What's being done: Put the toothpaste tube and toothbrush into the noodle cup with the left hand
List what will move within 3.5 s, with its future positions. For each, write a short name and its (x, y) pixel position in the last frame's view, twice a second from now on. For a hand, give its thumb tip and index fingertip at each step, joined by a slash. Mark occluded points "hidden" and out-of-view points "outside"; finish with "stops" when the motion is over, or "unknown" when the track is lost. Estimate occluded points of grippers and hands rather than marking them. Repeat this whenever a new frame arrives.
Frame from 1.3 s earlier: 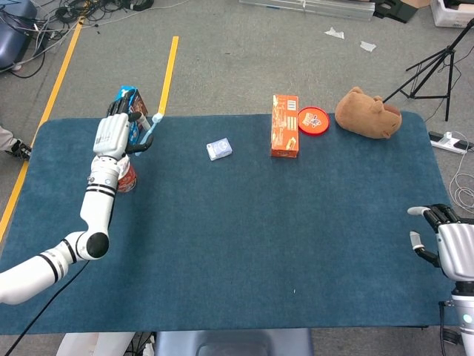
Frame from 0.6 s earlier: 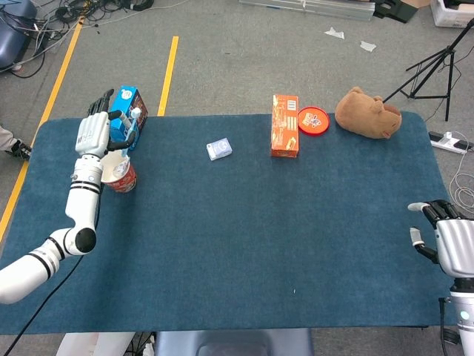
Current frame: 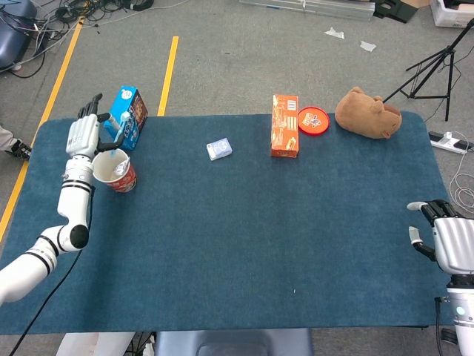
light blue toothbrush: (119, 135) (116, 139) (113, 144) (118, 157) (123, 165) stops
left robot hand: (122, 136)/(118, 128) (119, 140)/(115, 132) (116, 144)/(112, 137) (114, 147)/(112, 137) (113, 147)/(112, 133) (119, 154)/(118, 131) (103, 188)/(103, 151) (72, 225)/(71, 184)
right robot hand: (413, 228)/(408, 206) (412, 229)/(408, 207) (411, 230)/(407, 209) (411, 231)/(406, 210) (410, 231)/(406, 211) (410, 233)/(406, 212) (407, 238)/(402, 217) (408, 240)/(404, 218)

